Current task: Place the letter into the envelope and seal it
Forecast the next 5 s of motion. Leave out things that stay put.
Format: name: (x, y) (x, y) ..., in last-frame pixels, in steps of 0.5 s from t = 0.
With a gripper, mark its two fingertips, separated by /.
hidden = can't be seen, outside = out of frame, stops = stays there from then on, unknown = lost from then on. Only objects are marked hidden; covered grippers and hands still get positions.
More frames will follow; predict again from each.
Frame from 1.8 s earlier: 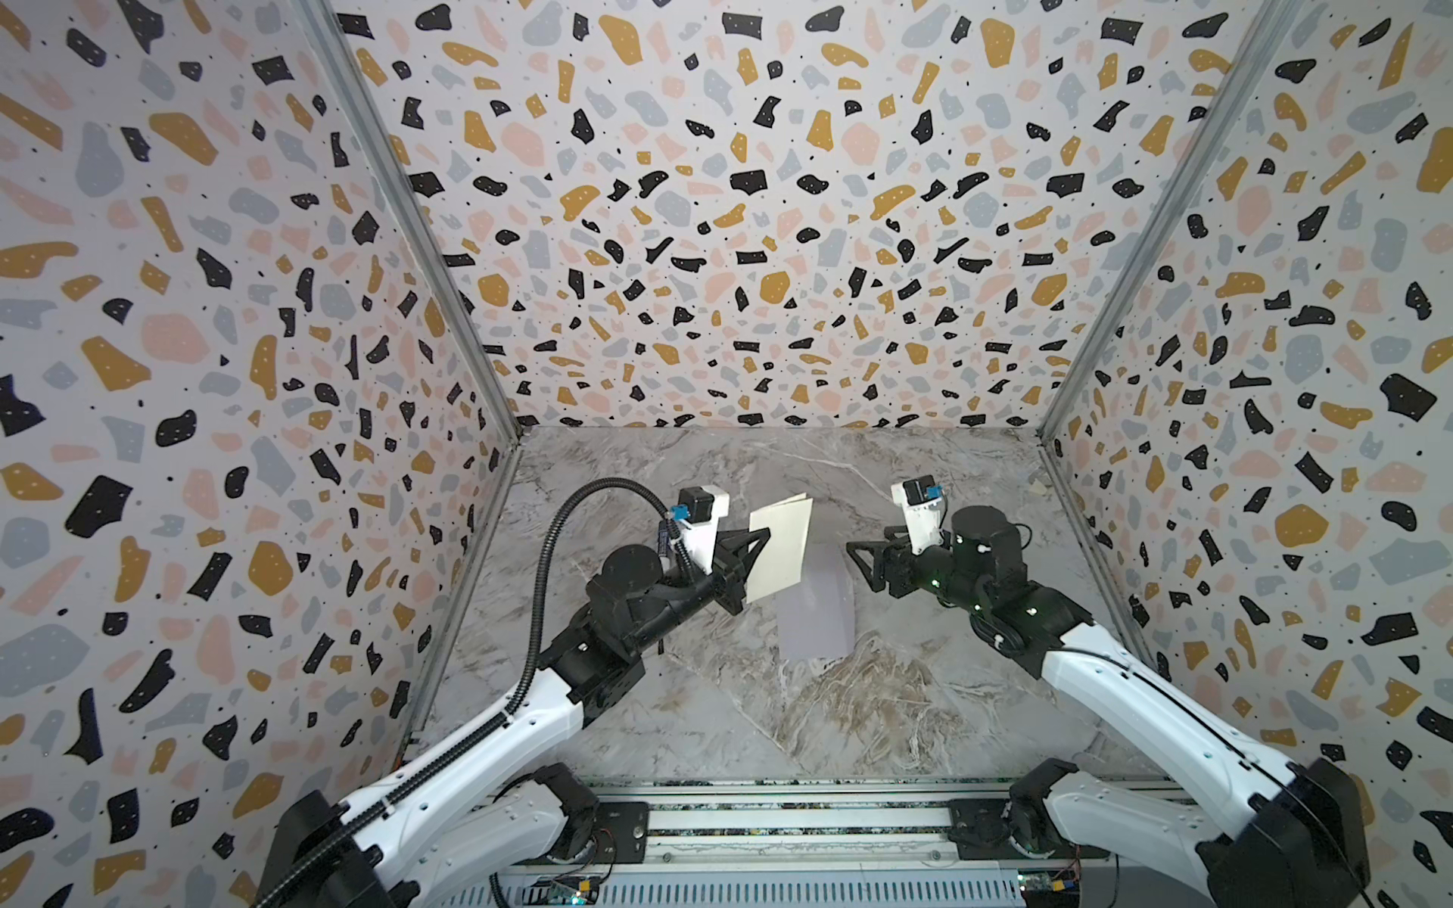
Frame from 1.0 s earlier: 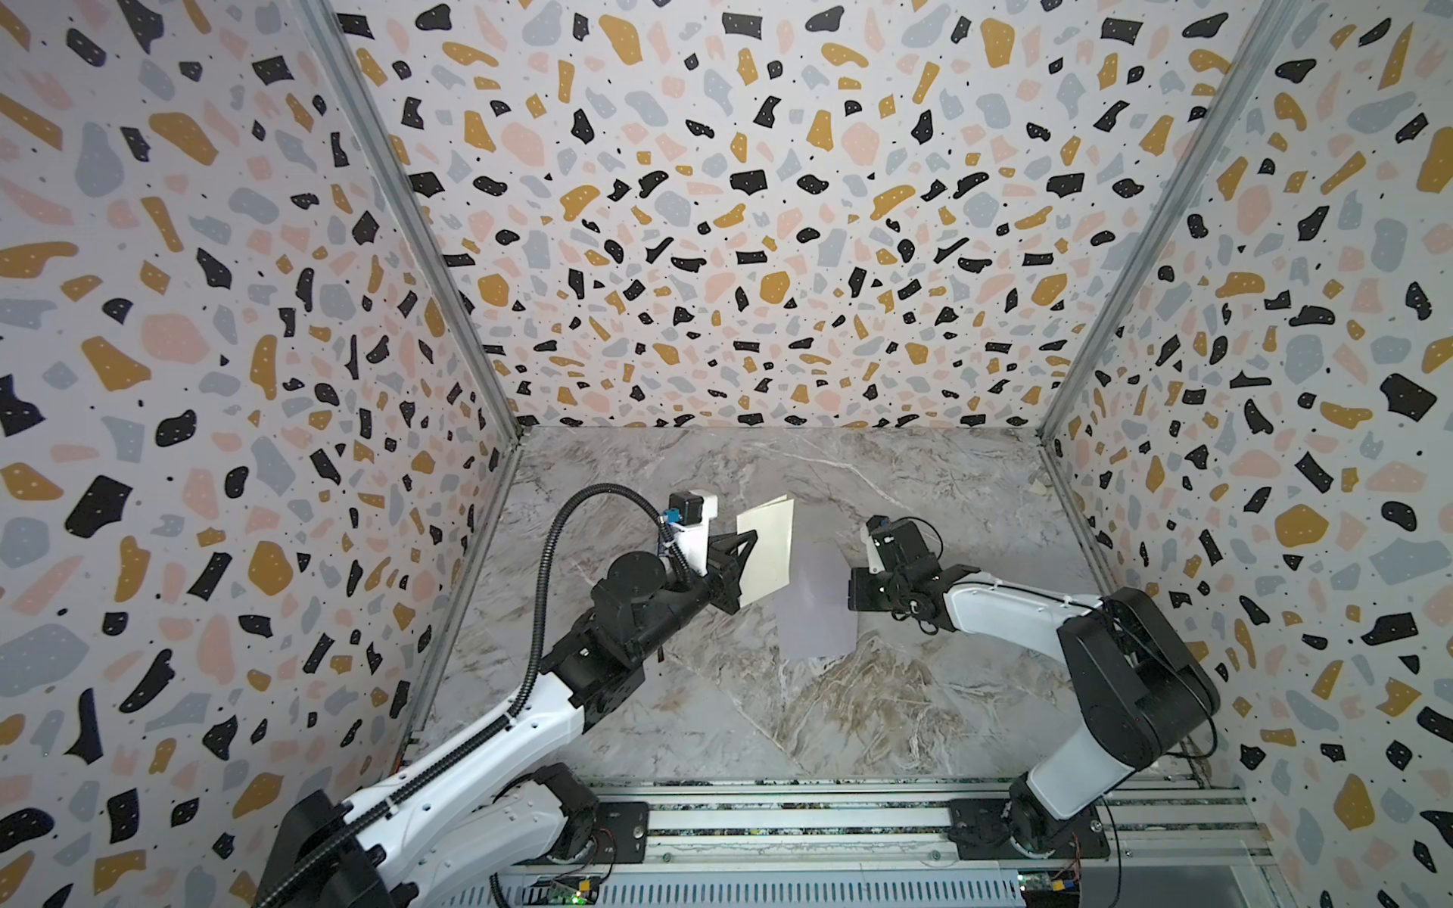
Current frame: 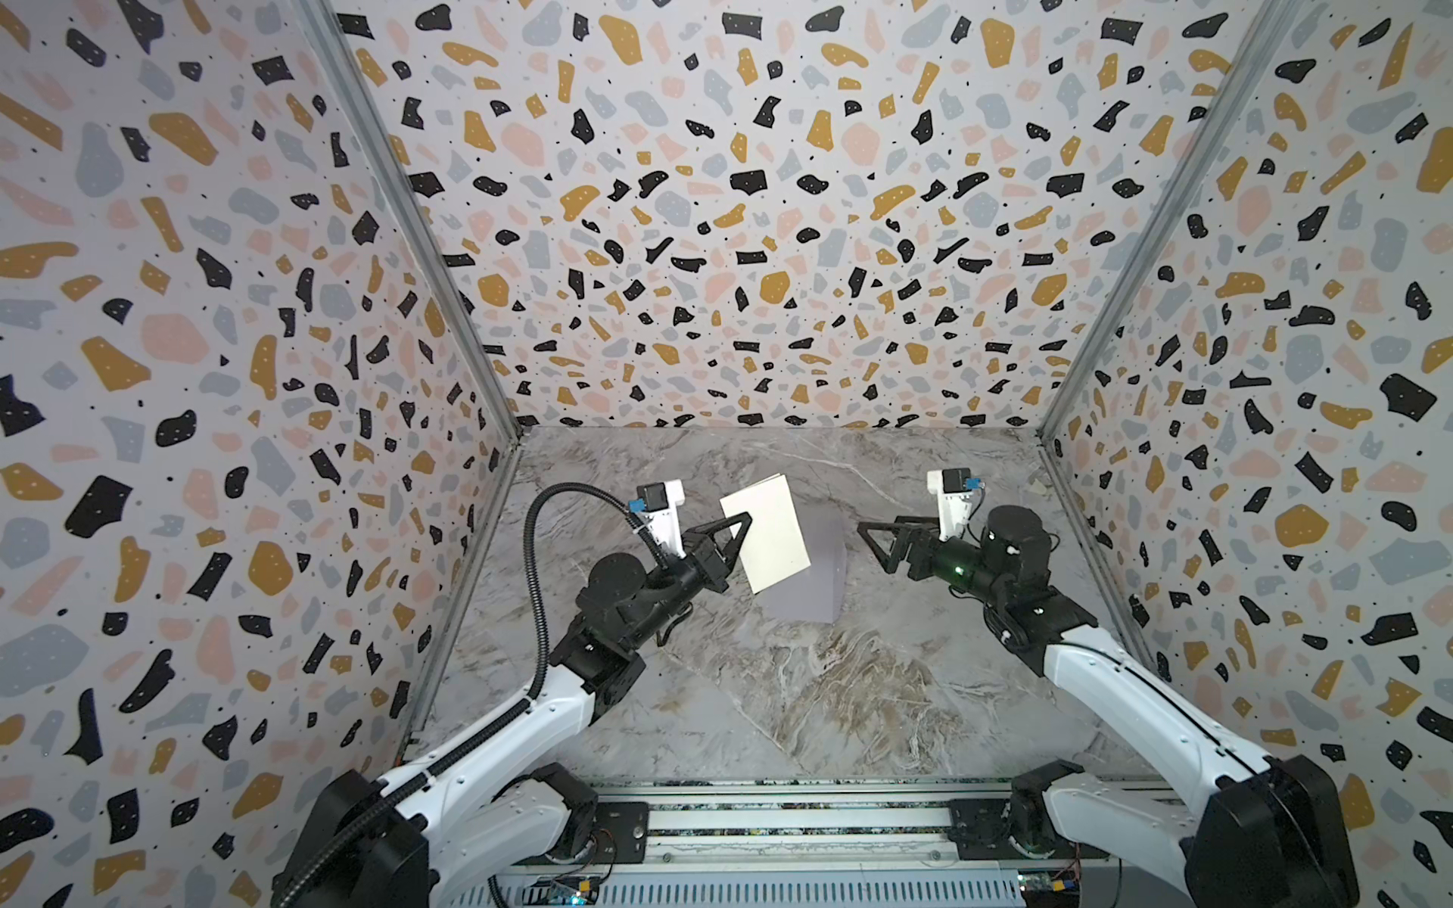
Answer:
cream folded letter: (767, 533) (781, 529) (788, 533) (801, 533) (829, 550) (841, 564) (842, 571) (846, 571) (849, 566) stops
robot's left gripper: (747, 516)/(747, 516) (758, 510)/(759, 510) (767, 516)/(767, 515) (756, 529)/(774, 530) (752, 560)/(783, 561) (756, 588)/(790, 589) (760, 593)/(789, 595) (773, 584)/(794, 585) stops
robot's right gripper: (859, 527)/(893, 522) (825, 551)/(835, 541) (808, 530)/(810, 528) (821, 525)/(822, 525) (852, 543)/(852, 543) (854, 562)/(855, 562) (854, 569)/(855, 569) (856, 561)/(857, 561) (862, 563)/(863, 563) (860, 546)/(860, 546) (854, 550)/(854, 550)

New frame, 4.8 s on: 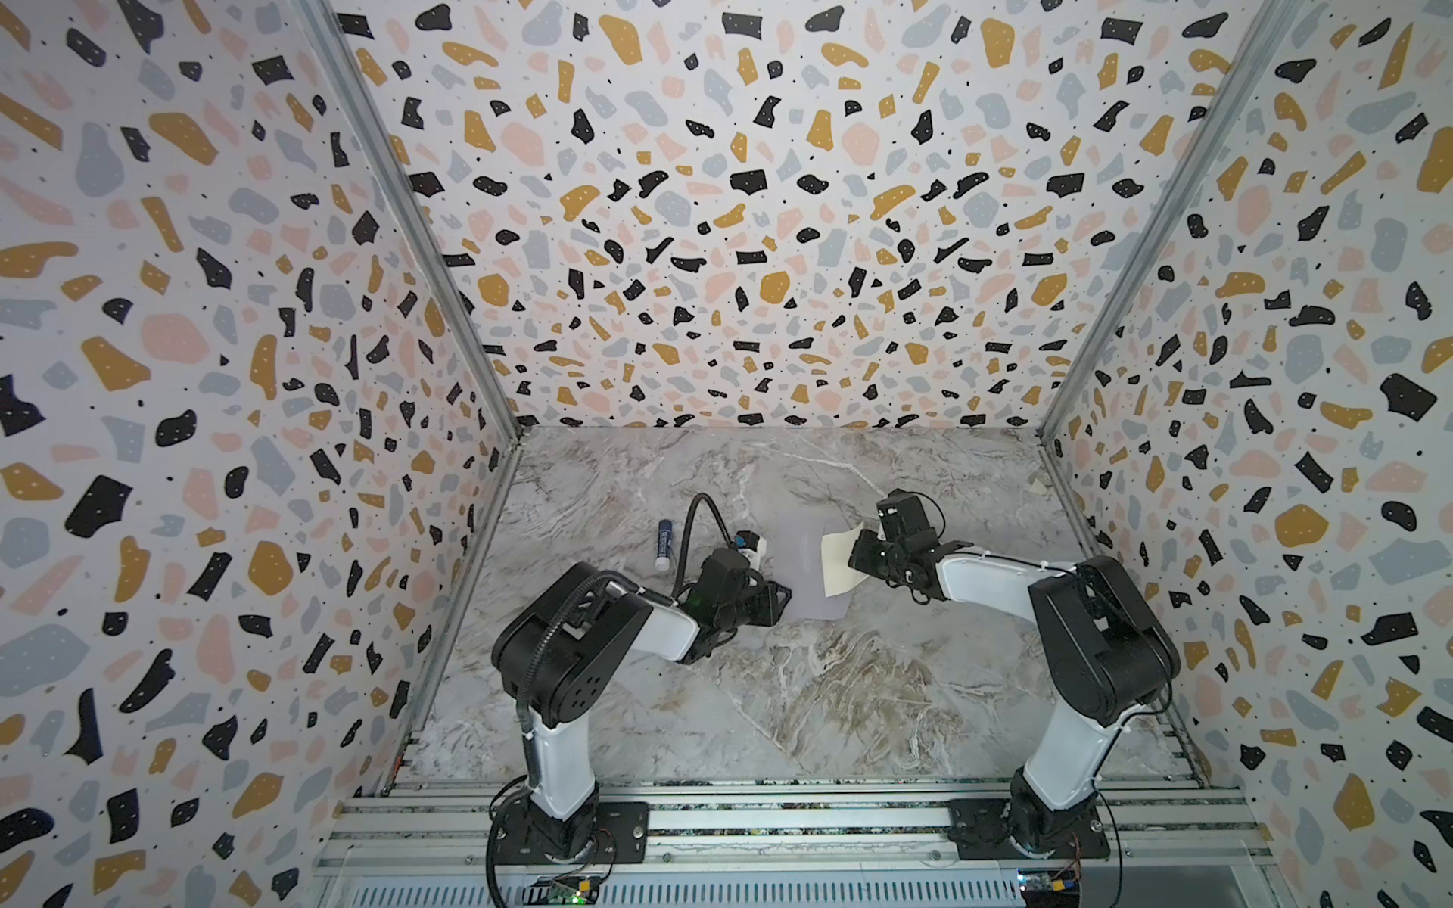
robot's left gripper: (774, 594)/(790, 595) (776, 592)/(792, 593) (777, 591)/(792, 593) (778, 590)/(793, 591) (778, 590)/(793, 591) (779, 589)/(794, 590) (780, 589)/(794, 590) (779, 589)/(794, 590) (777, 589)/(794, 591) (761, 551)/(791, 555) (766, 579)/(795, 581)
robot's right gripper: (858, 553)/(858, 553) (851, 548)/(851, 548) (851, 547)/(851, 547) (849, 534)/(850, 534) (849, 545)/(849, 545) (844, 550)/(844, 550) (835, 555)/(836, 556) (826, 557)/(826, 557) (821, 554)/(829, 556) (828, 543)/(864, 545) (829, 555)/(865, 558)

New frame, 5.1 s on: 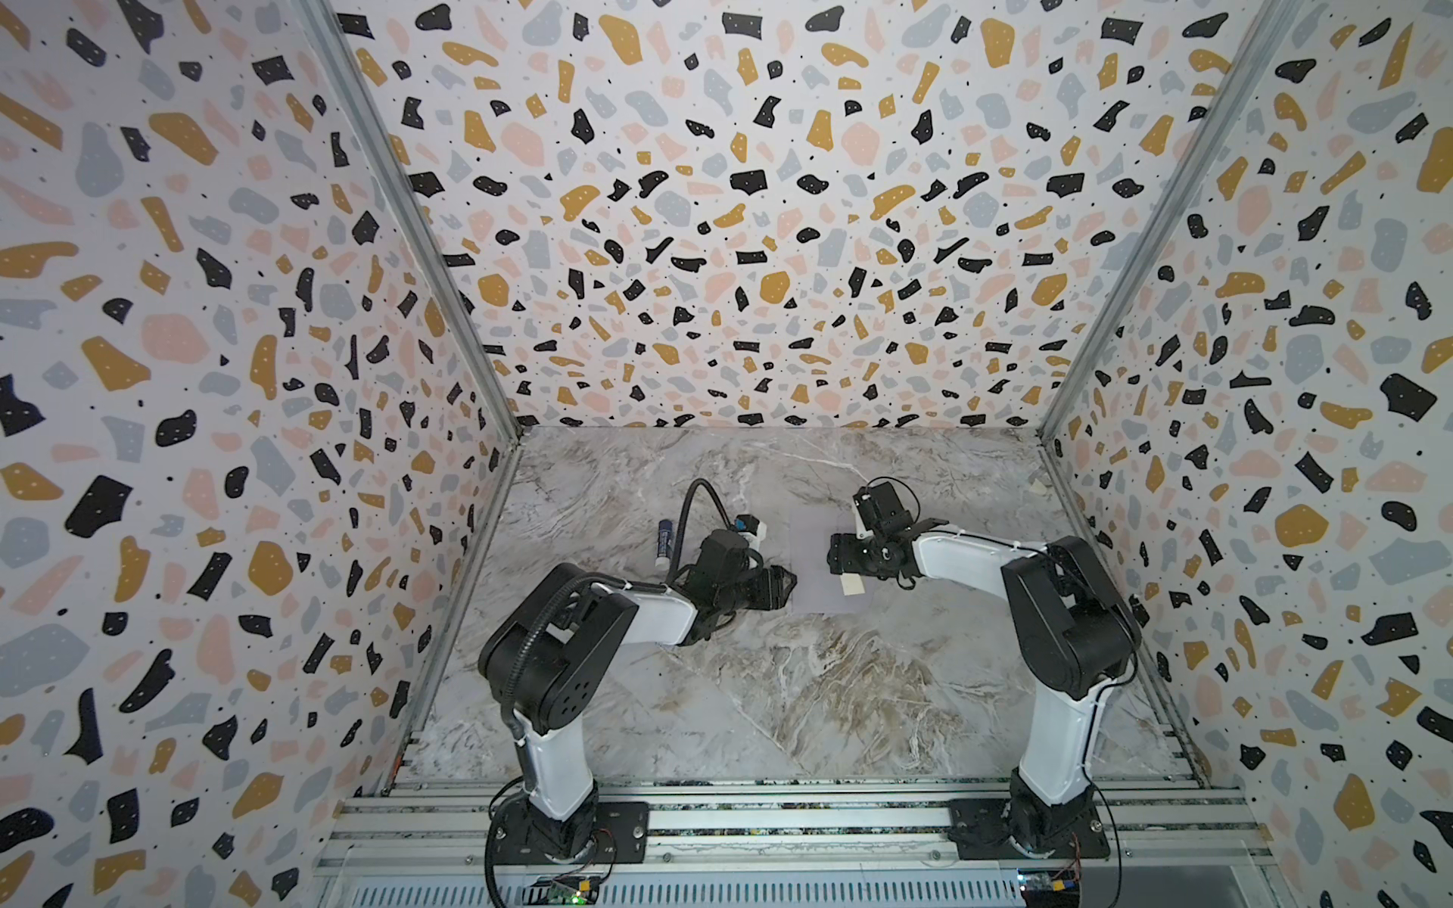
robot's left gripper: (768, 580)/(796, 582) (780, 583)/(799, 584) (787, 583)/(804, 584) (790, 582)/(806, 583) (791, 583)/(808, 584) (760, 530)/(797, 536) (679, 494)/(739, 502) (630, 517)/(687, 519) (625, 526)/(679, 526) (641, 526)/(676, 526) (650, 549)/(673, 549)
robot's right gripper: (829, 558)/(865, 561) (823, 557)/(854, 561) (818, 555)/(846, 561) (813, 554)/(839, 561) (808, 554)/(834, 562) (821, 521)/(853, 529) (853, 529)/(891, 523) (856, 557)/(895, 542) stops

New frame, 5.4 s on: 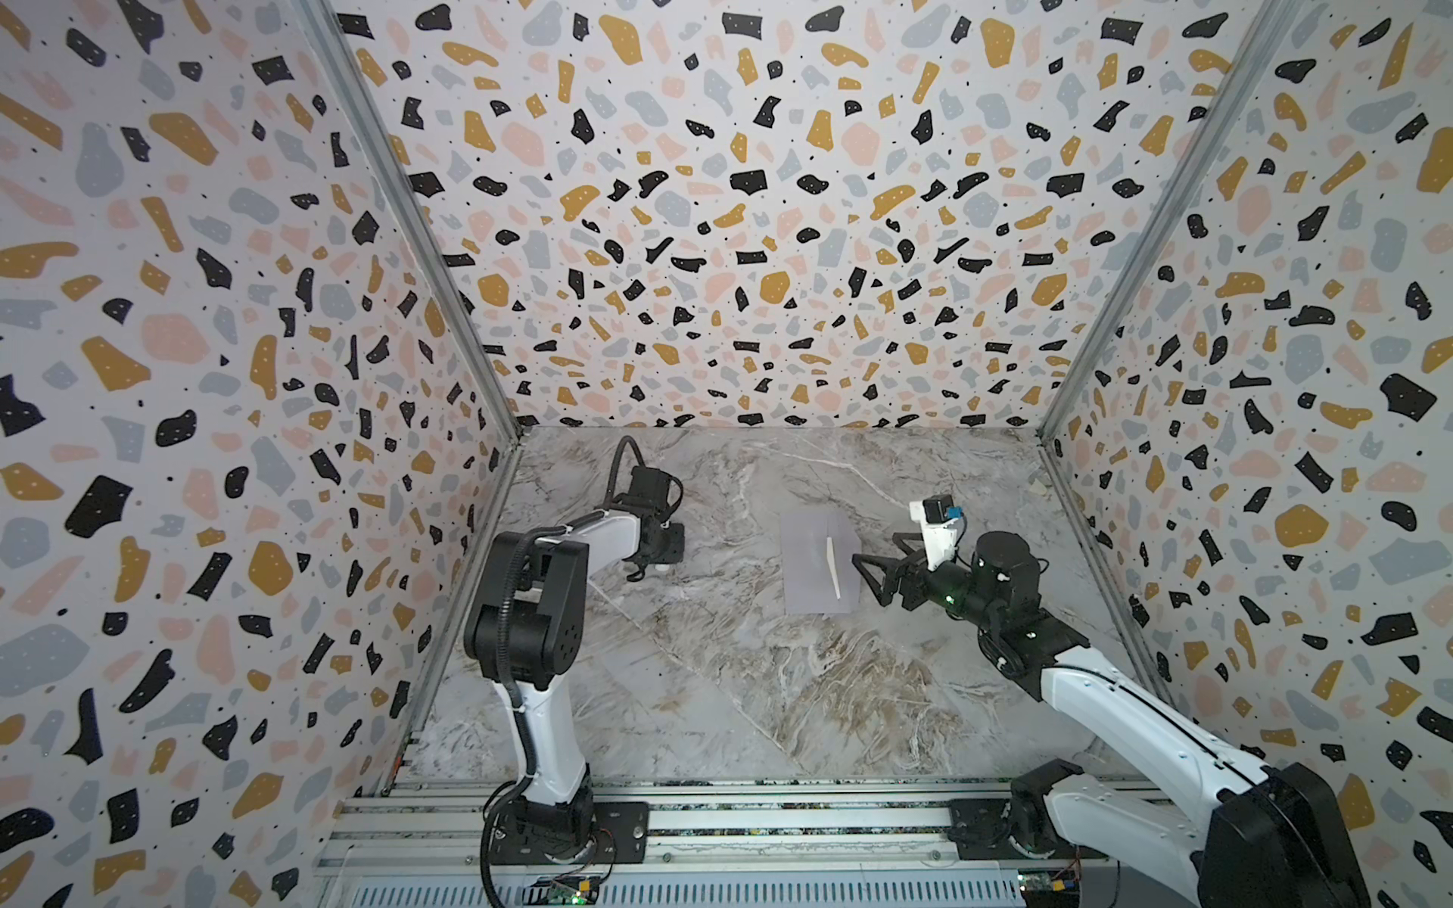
blue and white glue stick: (663, 545) (672, 540) (723, 511) (756, 540) stops
dark blue glue cap: hidden hidden (751, 486) (774, 529) (775, 534) (776, 540) (776, 545) (778, 546) (781, 550) (781, 547) (776, 536)
robot's left gripper: (656, 551)/(673, 551) (669, 542)/(680, 543) (718, 482)/(729, 489) (746, 540)/(753, 553) (748, 544)/(753, 558) (748, 545)/(753, 559) (749, 536)/(764, 577) (755, 549)/(762, 566) (759, 558)/(764, 572) (755, 551)/(761, 565) (754, 534)/(761, 548)
robot's right gripper: (855, 557)/(893, 538) (854, 556)/(891, 538) (842, 506)/(873, 483) (785, 526)/(809, 504) (769, 544)/(784, 534) (768, 543)/(774, 538) (768, 545)/(774, 539) (767, 549)/(772, 543) (770, 562)/(774, 553) (769, 556)/(774, 545) (776, 534)/(781, 527)

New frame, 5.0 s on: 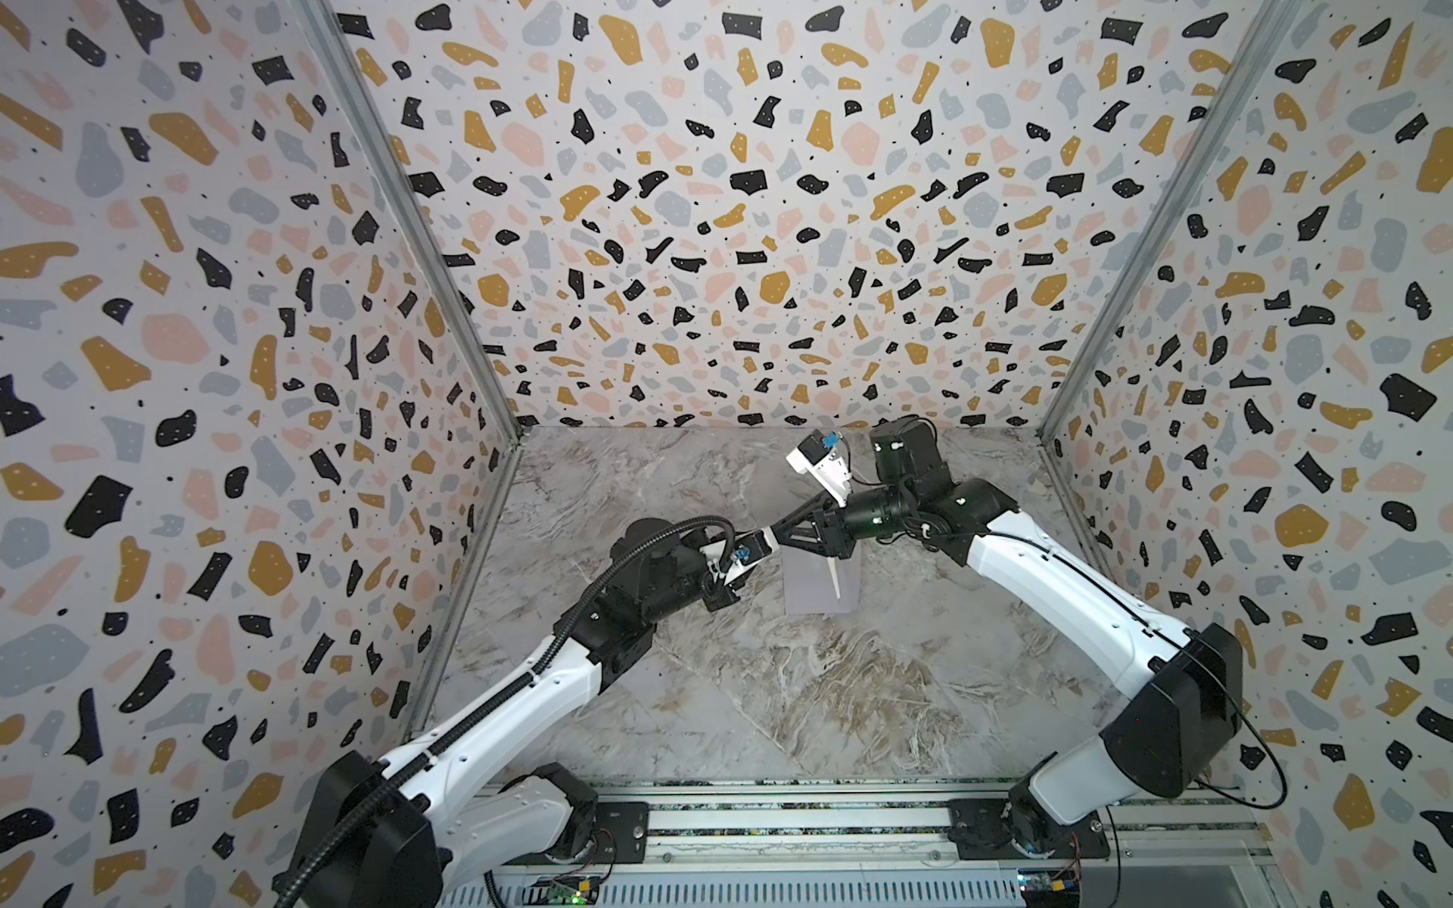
dark blue glue cap: (776, 536) (792, 540) (795, 541) (797, 543) (797, 543) (820, 529) (865, 488) hidden hidden (908, 524) (908, 524)
robot's right gripper: (776, 534)/(781, 527) (788, 543)/(792, 534) (796, 548)/(800, 536) (797, 548)/(800, 537) (798, 550)/(801, 538) (816, 538)/(819, 526) (859, 492)/(868, 486) (890, 507)/(901, 504) (903, 518)/(915, 516) (900, 529)/(915, 525) (895, 512)/(922, 507)

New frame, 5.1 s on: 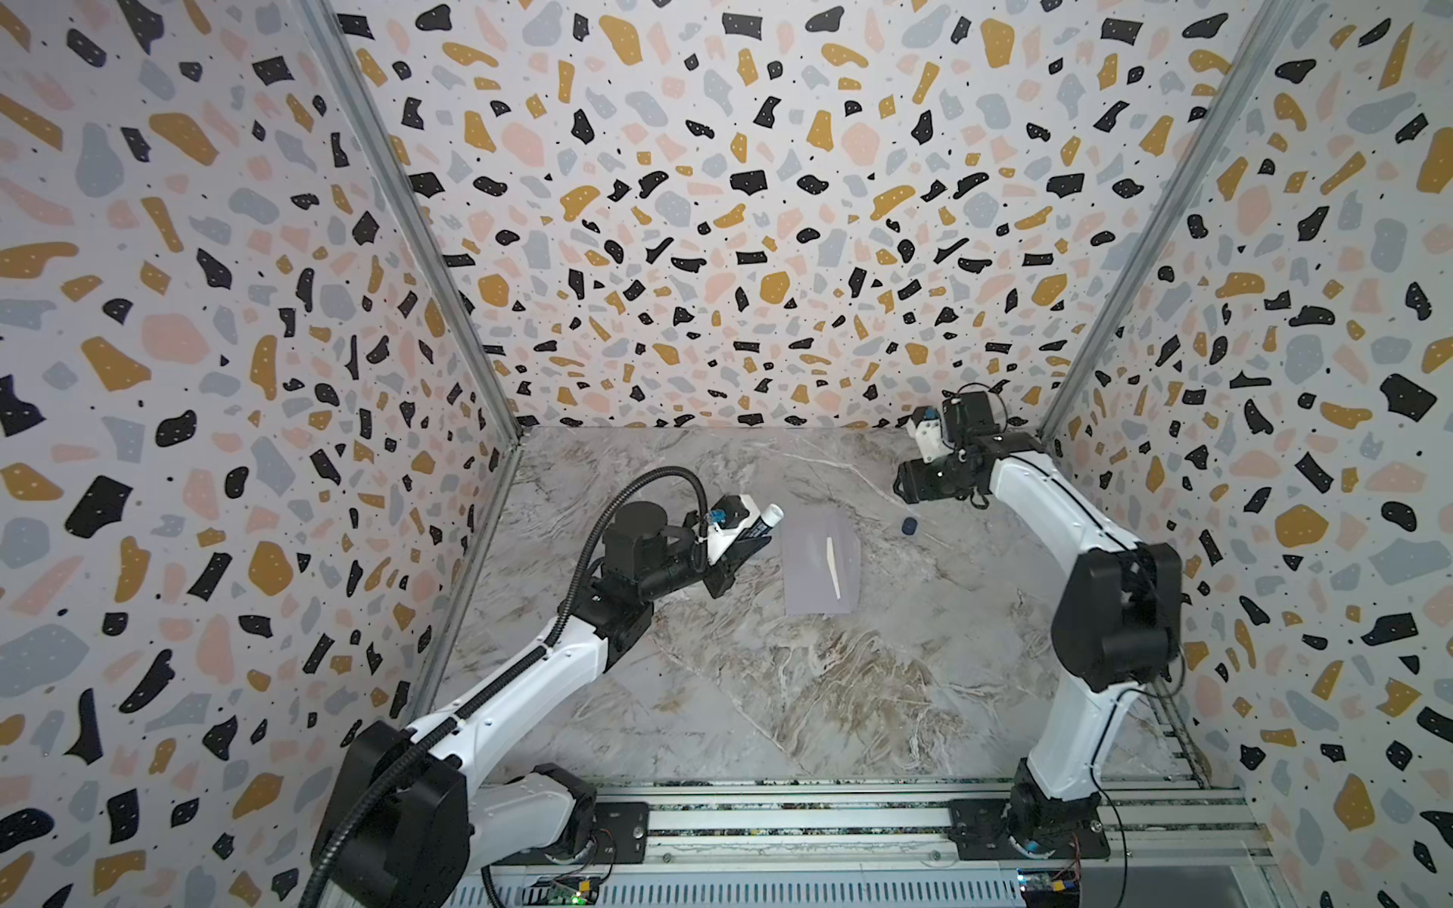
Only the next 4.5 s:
blue and white glue stick: (758, 527) (758, 502) (770, 506) (770, 506) (770, 513) (801, 531) (793, 538) (790, 540) (788, 531) (760, 492)
robot's left gripper: (759, 526)/(767, 538) (764, 501)/(773, 511) (775, 506)/(784, 516) (776, 508)/(784, 518) (769, 499)/(795, 532) (769, 511)/(796, 555) (789, 527)/(803, 558) (792, 534)/(800, 551) (791, 528)/(797, 537) (759, 478)/(768, 482)
robot's right gripper: (893, 489)/(922, 484) (832, 480)/(853, 460) (776, 497)/(790, 478) (764, 495)/(768, 488) (767, 498)/(772, 488) (786, 519)/(789, 507) (780, 533)/(781, 521) (776, 538)/(777, 525) (774, 528)/(777, 508) (816, 537)/(843, 491)

